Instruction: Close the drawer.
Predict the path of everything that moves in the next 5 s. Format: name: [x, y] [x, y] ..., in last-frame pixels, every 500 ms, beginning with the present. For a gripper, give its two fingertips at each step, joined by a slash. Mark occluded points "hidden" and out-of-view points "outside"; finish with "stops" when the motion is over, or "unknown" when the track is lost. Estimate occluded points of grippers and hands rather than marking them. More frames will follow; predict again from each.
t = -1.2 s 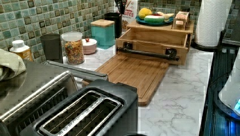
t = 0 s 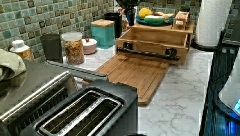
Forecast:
wooden drawer with black handle: [153, 45] [153, 45] [153, 45] [153, 45] [153, 45] [153, 45] [155, 41] [158, 37] [160, 34] stops
black robot gripper: [131, 26]/[132, 25] [127, 29]/[129, 29] [129, 38]/[130, 38] [134, 53]/[136, 52] [138, 59]/[139, 58] [140, 61]/[142, 60] [144, 55]/[146, 54] [148, 49]/[150, 48] [150, 46]/[151, 45] stops

